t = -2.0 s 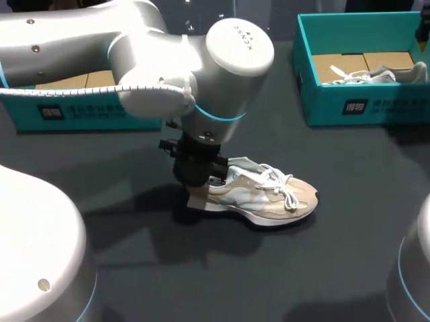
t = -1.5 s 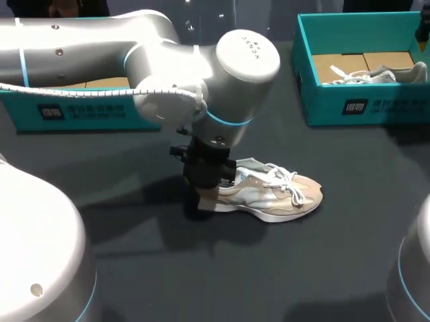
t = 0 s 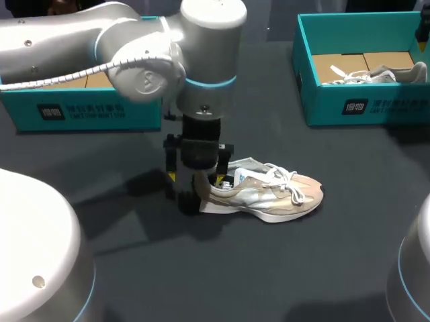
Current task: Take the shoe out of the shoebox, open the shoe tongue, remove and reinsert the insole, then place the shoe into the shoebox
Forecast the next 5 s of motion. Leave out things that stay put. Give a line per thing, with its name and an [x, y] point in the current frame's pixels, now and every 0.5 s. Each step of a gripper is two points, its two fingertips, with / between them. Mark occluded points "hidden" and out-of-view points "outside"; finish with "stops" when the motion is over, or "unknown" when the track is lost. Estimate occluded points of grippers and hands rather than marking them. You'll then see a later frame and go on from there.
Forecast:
robot's left gripper: [213, 182]/[177, 180] [199, 165]/[161, 171] [189, 149]/[154, 164] [179, 139]/[151, 159] [166, 144]/[147, 168] [157, 154]/[142, 180] [148, 166]/[140, 192] [152, 169]/[146, 197] [165, 169]/[160, 197] [176, 169]/[172, 197] [187, 168]/[184, 196]

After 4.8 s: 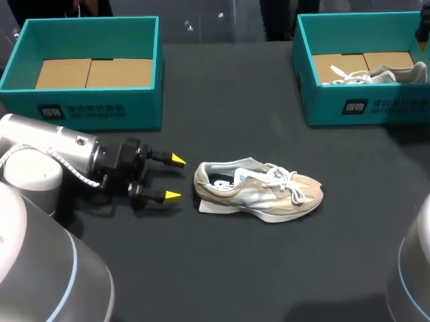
robot's left gripper: [183, 168]/[179, 196] [193, 170]/[189, 198] [199, 172]/[197, 199] [206, 174]/[204, 201] [213, 177]/[211, 205] [221, 178]/[218, 205] [224, 179]/[222, 204] stops
robot's right gripper: [422, 51]/outside [422, 51]/outside [422, 51]/outside [422, 51]/outside [422, 51]/outside [422, 51]/outside [422, 51]/outside [422, 51]/outside [422, 51]/outside [422, 51]/outside [395, 59]/outside

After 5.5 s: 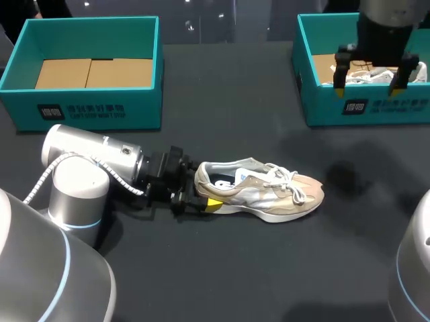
robot's right gripper: [340, 98]/[383, 98] [300, 126]/[344, 126] [299, 131]/[343, 129] [257, 148]/[299, 147] [246, 155]/[286, 153] [239, 166]/[277, 163] [232, 178]/[268, 173] [233, 182]/[268, 174] [241, 185]/[274, 175] [245, 182]/[279, 172] [256, 176]/[273, 173]

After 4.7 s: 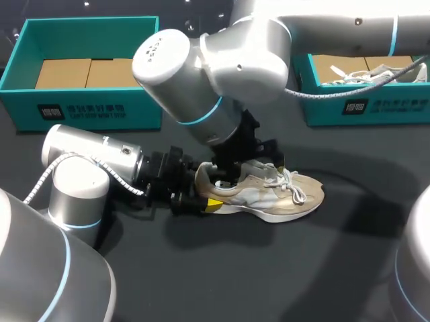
robot's right gripper: [247, 181]/[279, 173] [263, 172]/[269, 171] [267, 167]/[268, 166] [282, 167]/[283, 167] [293, 171]/[302, 167] [304, 178]/[326, 170] [302, 159]/[330, 147] [270, 134]/[281, 125] [246, 136]/[247, 136] [238, 158]/[238, 158] [233, 161]/[233, 161]

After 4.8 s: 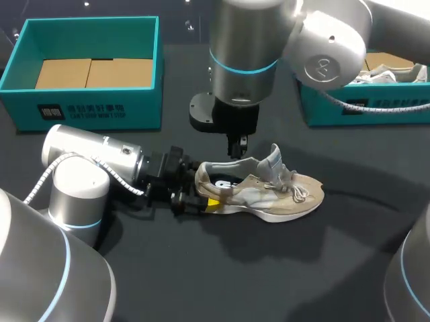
black insole: [261, 193] [261, 193] [261, 193] [261, 193] [261, 193] [261, 193] [261, 193] [261, 193] [261, 192] [261, 189] [253, 186]
robot's right gripper: [234, 159]/[234, 159] [228, 170]/[228, 170] [225, 177]/[225, 177] [227, 182]/[227, 182] [238, 190]/[238, 190] [249, 195]/[251, 184] [251, 198]/[253, 186] [250, 199]/[250, 197] [249, 194]/[249, 192] [257, 189]/[257, 187] [245, 182]/[244, 180]

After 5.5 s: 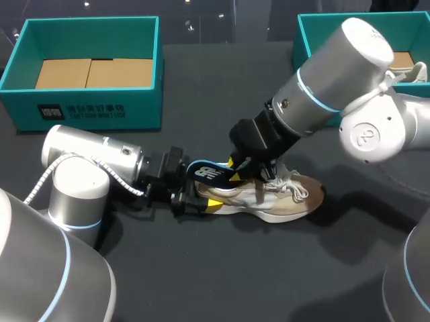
black insole: [241, 184] [239, 181] [239, 181] [236, 180] [231, 177] [225, 174] [218, 161] [210, 141] [215, 140] [228, 135] [242, 131]
robot's right gripper: [232, 181]/[230, 176] [233, 181]/[228, 167] [231, 178]/[226, 167] [226, 181]/[222, 172] [222, 183]/[219, 177] [211, 178]/[211, 177] [204, 174]/[204, 172] [189, 140]/[188, 139] [197, 140]/[196, 138] [204, 101]/[203, 100] [216, 101]/[215, 100]

